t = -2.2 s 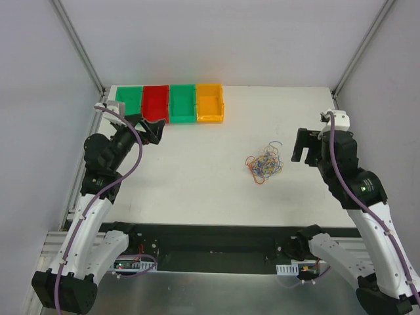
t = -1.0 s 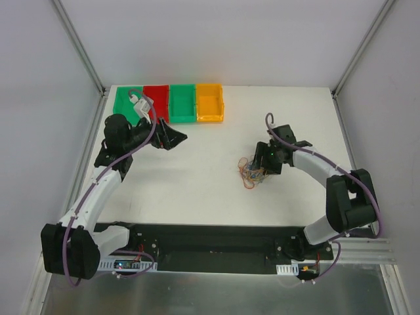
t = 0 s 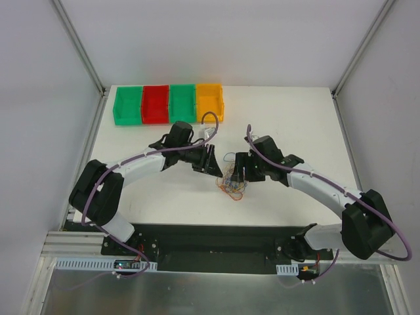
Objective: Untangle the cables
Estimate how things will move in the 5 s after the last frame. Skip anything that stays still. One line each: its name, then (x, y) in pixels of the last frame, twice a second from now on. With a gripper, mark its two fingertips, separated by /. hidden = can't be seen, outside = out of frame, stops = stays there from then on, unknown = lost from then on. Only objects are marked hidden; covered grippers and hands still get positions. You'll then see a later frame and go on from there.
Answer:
orange-red cable: (230, 187) (230, 187) (230, 187) (228, 184) (205, 167) (177, 151) (195, 163) (206, 171) (203, 164) (197, 150) (192, 143)
blue cable: (234, 179) (233, 179) (233, 179) (235, 179) (255, 174) (282, 166) stops
blue cable: (232, 180) (232, 180) (232, 180) (235, 180) (253, 175) (278, 169) stops
yellow cable: (233, 180) (233, 181) (233, 181) (235, 181) (257, 176) (286, 169) stops
robot's left gripper: (219, 173)/(223, 174) (215, 175)/(222, 177) (207, 174)/(222, 178) (215, 180)/(216, 180) (190, 146)/(191, 146) (158, 134)/(159, 134) (179, 141)/(180, 141) (190, 154)/(190, 155) (190, 150)/(190, 150) (157, 140)/(157, 140) (151, 135)/(152, 136)
robot's right gripper: (232, 179)/(245, 178) (229, 182)/(243, 181) (227, 186)/(241, 185) (228, 184)/(242, 183) (266, 170)/(276, 173) (278, 167)/(297, 170) (247, 168)/(267, 165) (223, 174)/(237, 173) (191, 166)/(206, 169) (222, 170)/(238, 172) (258, 160)/(279, 162)

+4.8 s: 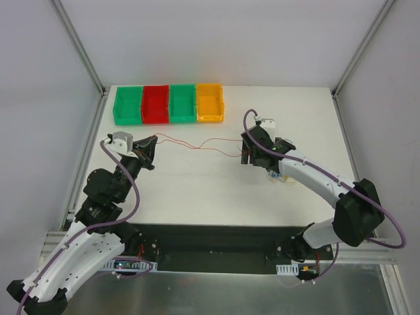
orange-red cable: (198, 145) (182, 142) (186, 175) (192, 181) (197, 185) (204, 130) (205, 97) (204, 89) (207, 75) (210, 97) (210, 103)
robot's left gripper: (155, 135)/(156, 135) (136, 132)/(137, 132) (195, 147)/(196, 148) (207, 159)/(207, 159) (204, 154)/(207, 158) (141, 133)/(164, 138) (142, 134)/(167, 137) (146, 135)/(170, 138) stops
robot's right gripper: (249, 158)/(270, 160) (280, 160)/(301, 166) (238, 165)/(255, 159) (205, 175)/(215, 160) (201, 160)/(201, 160) (205, 110)/(205, 110) (207, 65)/(207, 65) (207, 58)/(207, 58) (214, 44)/(214, 44) (213, 79)/(213, 79) (207, 95)/(207, 95)

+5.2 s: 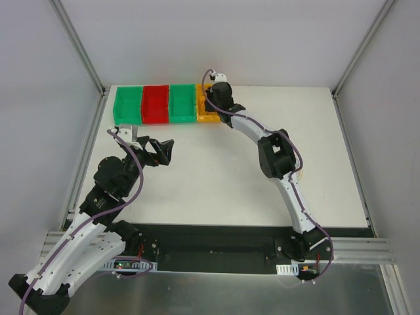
orange-red cable: (210, 104) (210, 107) (210, 111) (211, 114) (211, 114) (211, 114) (211, 113) (211, 104) stops
robot's right gripper: (207, 103)/(207, 103) (206, 104)/(211, 105) (203, 107)/(215, 107) (207, 105)/(221, 104) (202, 115)/(215, 106) (206, 118)/(216, 109) (209, 113)/(209, 113) (211, 97)/(211, 97) (210, 89)/(210, 89) (205, 106)/(214, 100) (224, 107)/(243, 100)

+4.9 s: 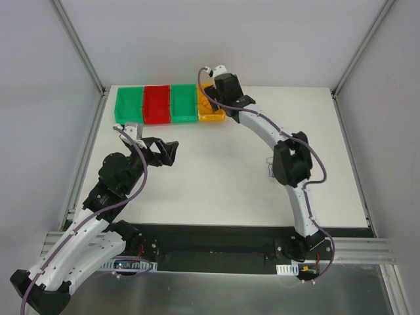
blue cable: (283, 165) (283, 165) (260, 181) (239, 189) (240, 190) (244, 183) (257, 158) (260, 162) (240, 180) (233, 178) (221, 167)
blue cable: (279, 168) (279, 168) (257, 183) (235, 194) stops
yellow cable: hidden (287, 167) (265, 184) (241, 195) (241, 195) (241, 194) (240, 189) (244, 188) (244, 188) (244, 188) (240, 186)
robot's left gripper: (154, 137)/(177, 141) (180, 140)/(200, 150) (203, 158)/(213, 165) (223, 160)/(227, 162) (232, 181)/(240, 185) (229, 185)/(239, 190) (220, 179)/(230, 182) (214, 160)/(226, 168) (220, 155)/(227, 173) (221, 164)/(221, 165) (218, 151)/(219, 152)
robot's right gripper: (218, 102)/(235, 94) (292, 152)/(313, 158) (246, 178)/(261, 180) (247, 176)/(254, 178) (245, 189)/(245, 189) (237, 168)/(237, 168) (294, 100)/(294, 100) (275, 110)/(275, 110) (231, 148)/(231, 148) (223, 157)/(235, 153) (225, 185)/(235, 179)

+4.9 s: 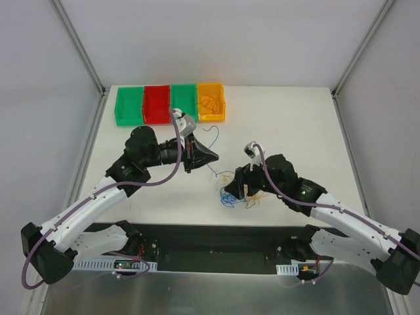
blue cable: (226, 175) (200, 137) (141, 131) (171, 133) (186, 161) (186, 160) (186, 160) (186, 160) (186, 158) (187, 141) (185, 112)
blue cable: (234, 194) (234, 190) (248, 179) stops
yellow cable: (243, 188) (227, 175) (237, 168) stops
robot's left gripper: (219, 155)/(219, 156) (181, 101)/(182, 102) (106, 70)/(107, 70) (173, 123)/(174, 124) (181, 153)/(181, 153) (189, 157)/(193, 157) (178, 152)/(199, 154) (174, 155)/(180, 155) (176, 159)/(181, 159) (176, 146)/(177, 146) (178, 101)/(179, 101)
robot's right gripper: (225, 188)/(237, 181) (239, 170)/(249, 169) (256, 161)/(267, 164) (248, 161)/(260, 162) (228, 124)/(240, 126) (235, 134)/(247, 133) (237, 134)/(248, 132) (238, 132)/(250, 131) (240, 130)/(251, 128) (242, 128)/(253, 127) (244, 127)/(255, 128)

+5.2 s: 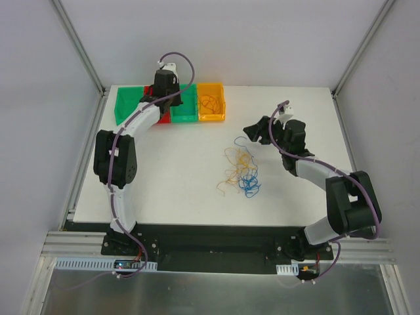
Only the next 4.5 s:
yellow cable: (237, 168) (237, 168) (237, 168) (237, 168) (237, 168) (237, 168) (232, 170) (225, 173) (223, 173) (232, 149)
robot's left gripper: (178, 98)/(179, 98) (175, 100)/(176, 100) (175, 99)/(180, 100) (165, 92)/(180, 94) (192, 147)/(205, 149) (203, 155)/(215, 158) (203, 154)/(216, 157) (203, 150)/(218, 152) (213, 159)/(225, 159) (211, 173)/(223, 169)
robot's right gripper: (245, 128)/(255, 129) (245, 129)/(254, 131) (243, 129)/(253, 130) (242, 131)/(252, 133) (231, 155)/(243, 155) (236, 160)/(246, 161) (233, 155)/(235, 155) (220, 149)/(220, 149) (211, 144)/(211, 144) (243, 60)/(243, 60)

